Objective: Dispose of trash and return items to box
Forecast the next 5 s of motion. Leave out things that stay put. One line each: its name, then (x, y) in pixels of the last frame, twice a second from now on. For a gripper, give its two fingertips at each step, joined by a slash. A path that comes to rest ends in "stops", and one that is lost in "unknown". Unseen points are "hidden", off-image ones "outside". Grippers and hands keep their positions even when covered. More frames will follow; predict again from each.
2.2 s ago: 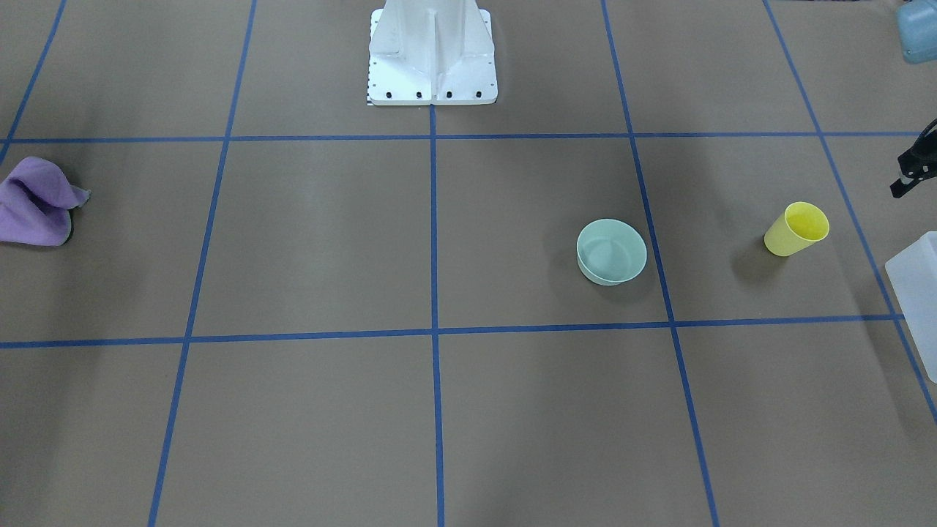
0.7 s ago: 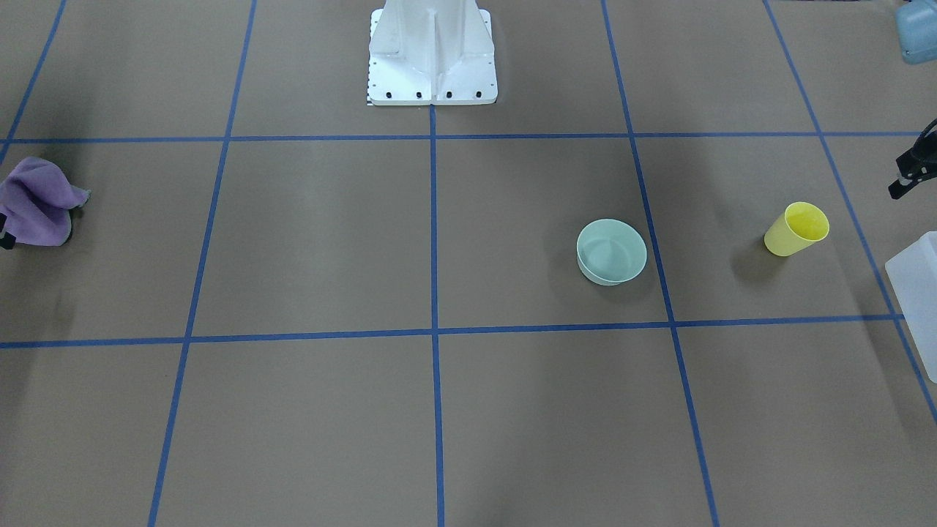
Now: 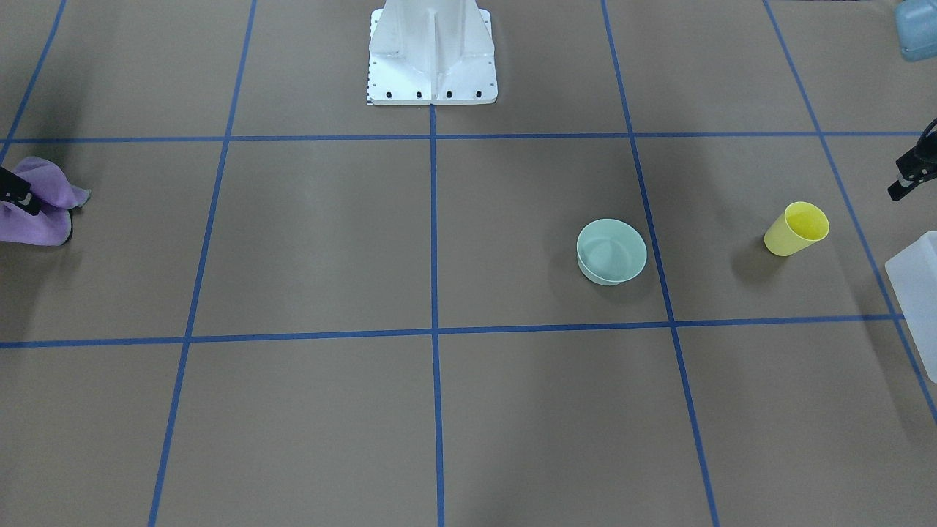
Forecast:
purple cloth: (37, 203) (37, 203) (28, 192) (15, 175) hidden hidden hidden hidden hidden hidden hidden
robot's left gripper: outside/(892, 197) outside/(893, 196) outside/(892, 197) outside/(892, 198) outside/(893, 201) outside/(888, 207) (872, 224)/(818, 226) (876, 216)/(824, 212) (868, 227)/(821, 224) (854, 234)/(808, 231) (843, 233)/(801, 231)
robot's right gripper: (48, 203)/(1, 208) (49, 188)/(10, 192) (35, 187)/(29, 188) outside outside outside outside outside outside outside outside

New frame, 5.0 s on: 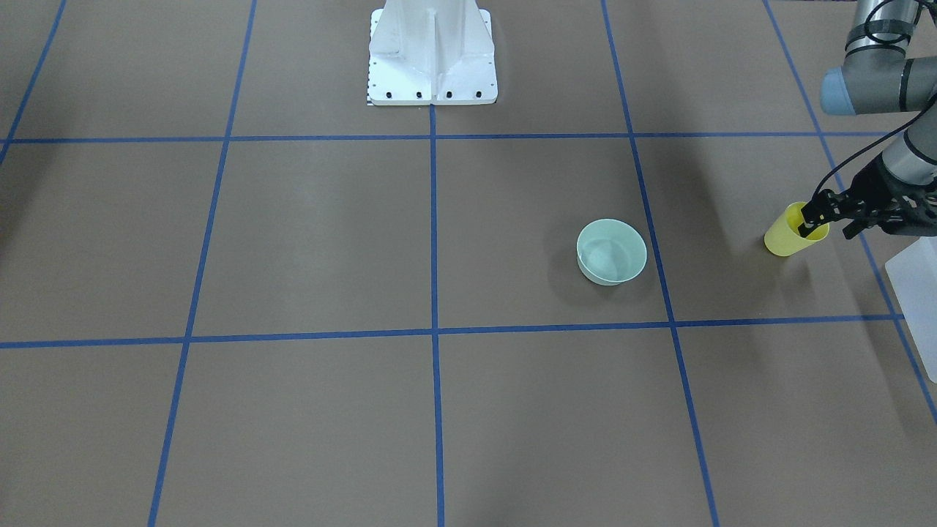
robot's left gripper: (844, 233)/(801, 231) (817, 236)/(807, 235) (798, 224)/(797, 224) (904, 237)/(902, 237) outside outside outside outside outside outside/(929, 248) (756, 216)/(709, 221)

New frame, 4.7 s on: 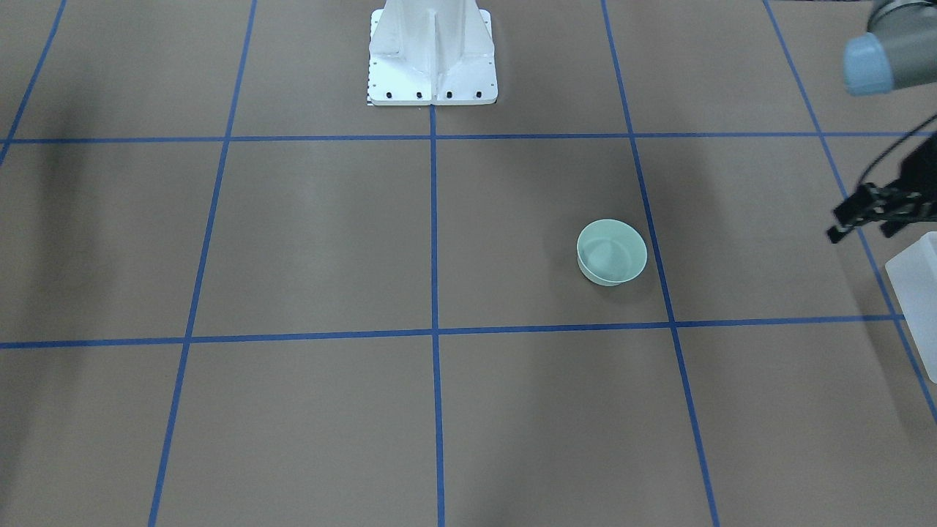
mint green bowl: (611, 252) (611, 252) (611, 252) (600, 244) (637, 233) (741, 221) (794, 215) hidden hidden hidden hidden
robot's left gripper: (882, 233)/(832, 237) (720, 213)/(673, 218) (669, 231)/(625, 237) (638, 236)/(610, 241) (619, 230)/(618, 231) (715, 224)/(713, 224) (928, 226)/(926, 225) outside outside outside outside

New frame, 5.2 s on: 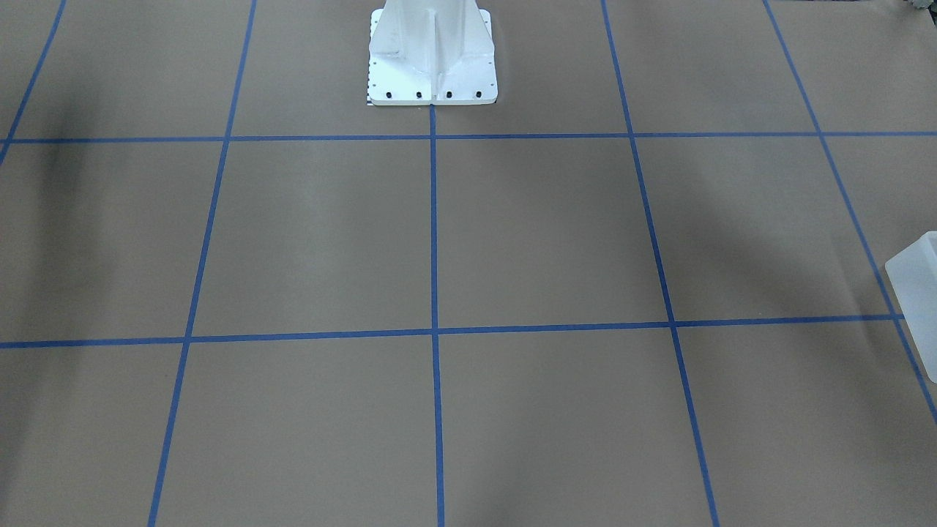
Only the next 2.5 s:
robot's left gripper: outside outside outside (926, 224)/(873, 216) (905, 210)/(850, 204) (920, 205)/(861, 197)

